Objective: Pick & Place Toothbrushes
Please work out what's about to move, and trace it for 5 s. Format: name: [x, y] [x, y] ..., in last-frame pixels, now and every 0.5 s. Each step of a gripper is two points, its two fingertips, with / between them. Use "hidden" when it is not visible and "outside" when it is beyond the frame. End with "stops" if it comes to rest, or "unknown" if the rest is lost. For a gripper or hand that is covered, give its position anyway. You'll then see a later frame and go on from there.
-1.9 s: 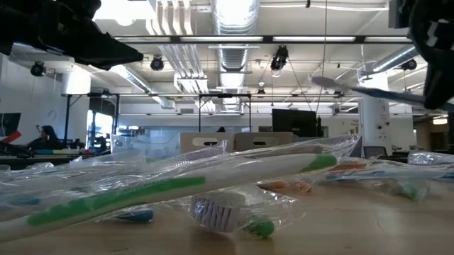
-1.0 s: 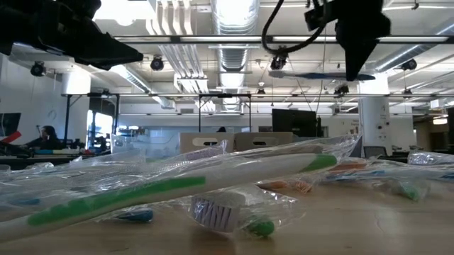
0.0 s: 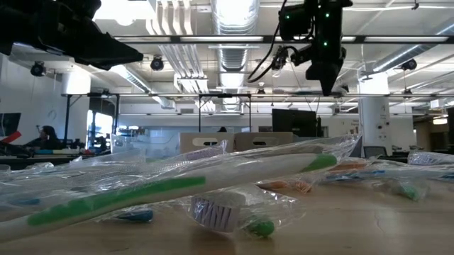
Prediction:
blue wrapped toothbrush: [318, 94] [317, 113] [317, 129] [317, 134] [317, 144] hidden hidden hidden hidden hidden hidden
robot's right gripper: [328, 96]/[328, 95] [337, 117]/[337, 116] [338, 133]/[338, 132] [334, 137]/[334, 136] [336, 147]/[336, 146] [339, 153]/[339, 153] [341, 160]/[341, 158] [337, 156]/[339, 151] [327, 128]/[330, 125] [316, 94]/[317, 93] [326, 76]/[326, 76]

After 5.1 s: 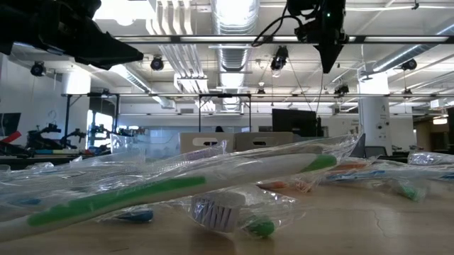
robot's left gripper: [141, 55]/[136, 52] [144, 41]/[139, 38] [144, 42]/[139, 39] [144, 43]/[139, 39] [144, 43]/[139, 40] [143, 44]/[138, 41] stops
robot's right gripper: [327, 73]/[327, 73] [328, 58]/[328, 58] [333, 44]/[333, 44] [371, 43]/[371, 43] [449, 32]/[449, 32] outside outside outside outside outside outside

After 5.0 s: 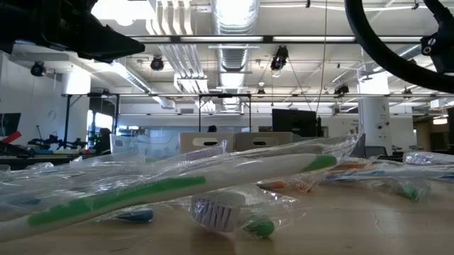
purple wrapped toothbrush: [432, 159] [419, 162] [421, 157] [408, 106] [366, 102] [319, 93] [283, 97] [275, 109] [272, 115] [271, 125] [271, 134]
robot's right gripper: outside outside outside outside [386, 109]/[387, 108] [335, 95]/[336, 95] [293, 103]/[294, 103] [278, 110]/[278, 111] [275, 119]/[275, 119] [274, 133]/[275, 133] [274, 137]/[275, 137]

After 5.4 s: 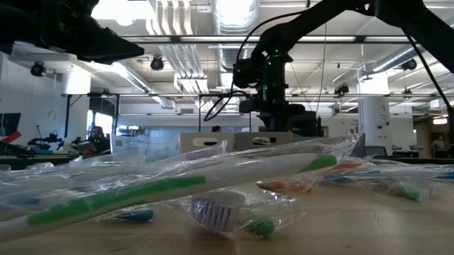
robot's right gripper: [274, 142]/[274, 142] [270, 147]/[271, 147] [271, 152]/[272, 152] [271, 153]/[272, 153] [269, 150]/[276, 150] [265, 129]/[274, 130] [268, 84]/[273, 86] [280, 43]/[281, 44] [303, 46]/[304, 46] [339, 75]/[342, 75] [345, 107]/[358, 104]

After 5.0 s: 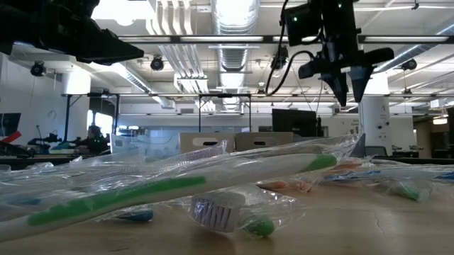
orange wrapped toothbrush: hidden hidden hidden hidden hidden hidden hidden hidden [343, 155] [332, 132] [321, 108]
robot's right gripper: [345, 107]/[358, 104] [333, 130]/[349, 128] [348, 151]/[364, 149] [340, 164]/[364, 163] [345, 168]/[365, 168] [350, 168]/[359, 168] [353, 168]/[356, 168] [351, 167]/[352, 167] [338, 159]/[339, 159] [324, 124]/[325, 124] [293, 84]/[294, 84]

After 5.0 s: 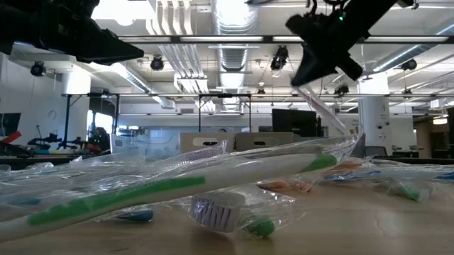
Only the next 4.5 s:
orange wrapped toothbrush: [321, 108] [285, 53] [258, 30] [239, 21] [234, 18] [228, 15] [227, 14] [228, 14] [226, 16] [223, 18]
robot's left gripper: [142, 53]/[136, 51] [142, 53]/[136, 51] [143, 48]/[138, 45] [148, 34]/[142, 27] [175, 30]/[170, 21] [222, 24]/[219, 17] [238, 24]/[237, 17] [237, 24]/[237, 23] [237, 26]/[237, 25] [226, 37]/[227, 36]
robot's right gripper: [293, 84]/[294, 84] [262, 6]/[263, 7] outside outside outside outside outside outside outside outside

